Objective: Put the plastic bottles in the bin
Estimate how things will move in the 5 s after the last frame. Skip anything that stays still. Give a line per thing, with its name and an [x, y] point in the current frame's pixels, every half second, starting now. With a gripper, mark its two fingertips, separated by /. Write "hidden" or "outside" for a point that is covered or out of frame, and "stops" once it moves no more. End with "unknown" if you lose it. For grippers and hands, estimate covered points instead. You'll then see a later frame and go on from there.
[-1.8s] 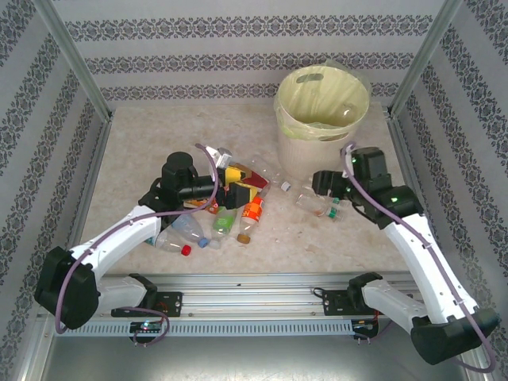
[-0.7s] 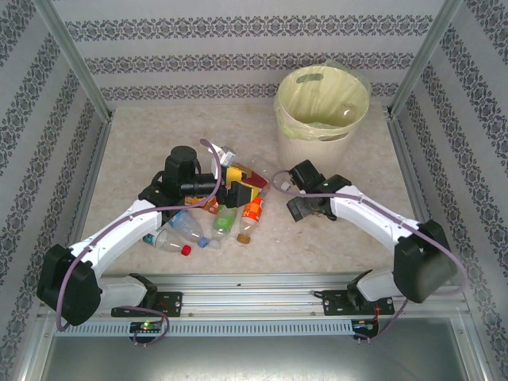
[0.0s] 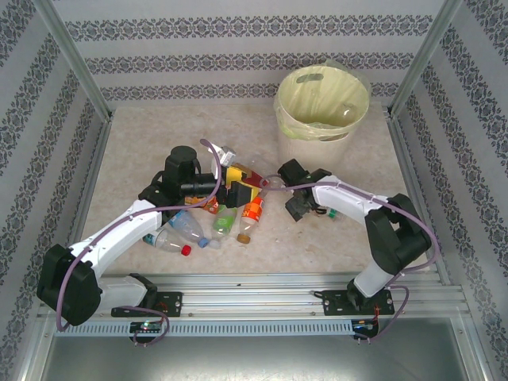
clear bottle with green neck band: [316, 206] [313, 206] [310, 203] [310, 193] [312, 165] [317, 118] [325, 79] [326, 91] [323, 102] [314, 109] [308, 113]
robot's left gripper: [246, 175]/[258, 189] [246, 175]/[258, 189] [246, 175]/[258, 189] [245, 174]/[256, 188] [239, 169]/[251, 183] [230, 162]/[245, 177] [230, 162]/[245, 177] stops
robot's right gripper: [299, 209]/[318, 196] [298, 207]/[313, 196] [296, 205]/[311, 195] [293, 194]/[310, 187] [298, 161]/[317, 157] [311, 111]/[330, 111] [321, 66]/[340, 69] [321, 73]/[340, 78] [316, 92]/[334, 97] [314, 91]/[335, 98] [315, 89]/[339, 95]

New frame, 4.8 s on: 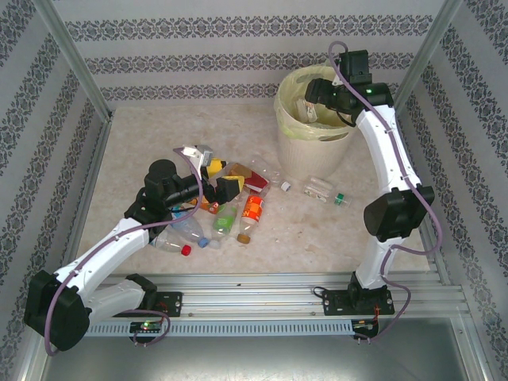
clear bottle with green neck band: [325, 192] [325, 192] [325, 192] [325, 192] [325, 192] [324, 192] [319, 193] [316, 194] [314, 195] [309, 198] [304, 199]
robot's left gripper: [226, 163]/[243, 177] [230, 164]/[245, 179] [238, 167]/[251, 182] stops
robot's right gripper: [313, 91]/[336, 98] [319, 103]/[345, 106] [321, 156]/[348, 158] [320, 177]/[346, 186] [318, 182]/[343, 189] [316, 184]/[340, 189] [303, 191]/[327, 193] [302, 196]/[328, 195] [300, 192]/[326, 187] [295, 194]/[319, 187] [292, 197]/[312, 190]

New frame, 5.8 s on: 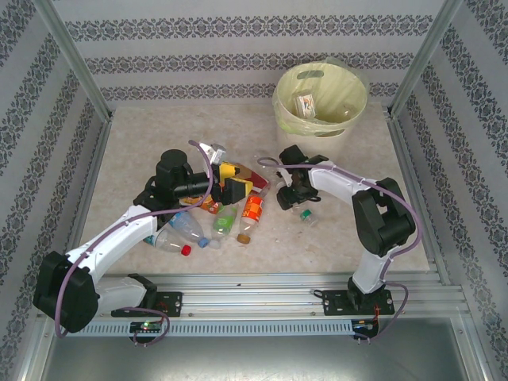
clear bottle with green neck band: [296, 202] [297, 199] [301, 190] [303, 151] [315, 109] [326, 81] [321, 100] hidden [323, 119] stops
robot's left gripper: [240, 170]/[252, 183] [240, 170]/[252, 183] [239, 168]/[251, 181] [235, 165]/[249, 179] [234, 164]/[248, 178] [234, 164]/[248, 178] [233, 166]/[248, 180] [229, 166]/[246, 177] [196, 189]/[222, 190] [191, 210]/[220, 211] [204, 212]/[229, 215]
robot's right gripper: [285, 203]/[301, 195] [288, 199]/[301, 193] [291, 185]/[305, 181] [293, 148]/[309, 145] [308, 80]/[326, 82] [321, 69]/[337, 72] [308, 94]/[330, 98] [310, 102]/[341, 106] [292, 162]/[318, 161] [299, 192]/[320, 189] [299, 195]/[320, 192]

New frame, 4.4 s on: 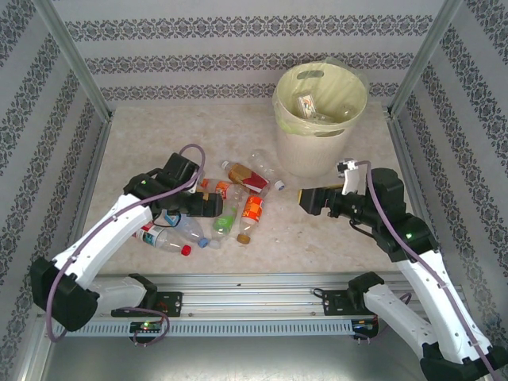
bottle with green label: [225, 221] [225, 221] [225, 221] [225, 221] [227, 219] [232, 213] [249, 202] [261, 199] [266, 199] [273, 196] [310, 158]
robot's left gripper: [189, 208]/[218, 208] [201, 212]/[227, 214] [208, 218]/[231, 221] [213, 222]/[233, 226] [216, 221]/[231, 224] [219, 218]/[232, 221] [239, 201]/[251, 204] [251, 199]/[262, 203] [256, 199]/[267, 204] [253, 196]/[271, 202] [244, 190]/[263, 197]
robot's right gripper: [299, 190]/[320, 188] [299, 194]/[320, 192] [299, 196]/[320, 194] [297, 198]/[317, 196] [297, 198]/[317, 197] [295, 190]/[315, 193] [278, 185]/[297, 193] [260, 181]/[281, 188] [261, 180]/[277, 186] [266, 180]/[278, 184] [310, 144]/[324, 147]

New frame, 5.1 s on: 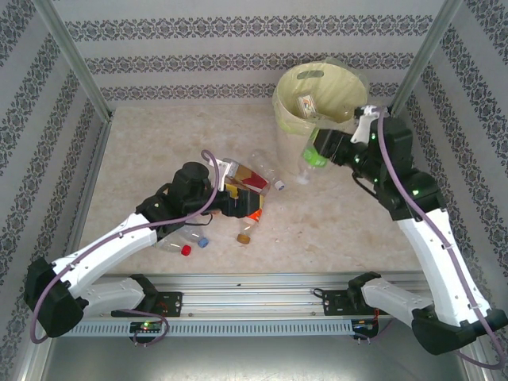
clear bottle with green neck band: [323, 119] [323, 119] [319, 119] [314, 119] hidden [313, 119] stops
bottle with green label: [318, 148] [334, 100] hidden hidden hidden hidden hidden hidden hidden hidden hidden
robot's left gripper: [242, 191]/[262, 198] [235, 199]/[255, 205] [233, 199]/[253, 204] [223, 193]/[244, 199] [220, 195]/[242, 202] [219, 201]/[243, 208] [231, 210]/[256, 215] [234, 219]/[257, 224] [239, 223]/[258, 226] [244, 222]/[257, 225] [247, 221]/[258, 225]
robot's right gripper: [318, 133]/[333, 136] [336, 78]/[353, 82] [328, 67]/[346, 71] [316, 89]/[343, 93] [310, 105]/[342, 107] [294, 168]/[321, 167] [297, 197]/[321, 198] [297, 197]/[321, 199] [296, 197]/[321, 199] [296, 197]/[321, 200] [286, 193]/[307, 201]

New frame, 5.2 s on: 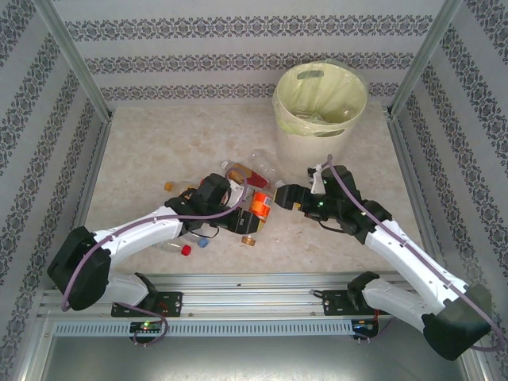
bottle with orange label and gold cap: [259, 211] [266, 209] [268, 209] [269, 209] [278, 204] [306, 172] [332, 114] [338, 79] [333, 85] [324, 102] [312, 110]
robot's left gripper: [250, 222]/[260, 225] [259, 219]/[267, 222] [260, 218]/[269, 222] [260, 218]/[270, 222] [257, 212]/[274, 218] [246, 186]/[264, 195] [239, 182]/[257, 192] [235, 186]/[255, 194] [224, 187]/[249, 192] [210, 189]/[237, 190] [191, 197]/[218, 191]
robot's right gripper: [275, 196]/[294, 203] [262, 197]/[279, 203] [262, 196]/[278, 203] [264, 197]/[275, 201] [272, 195]/[283, 198] [299, 168]/[313, 169] [329, 99]/[347, 101] [340, 57]/[358, 60] [335, 68]/[351, 71] [321, 85]/[346, 89] [321, 105]/[350, 110]

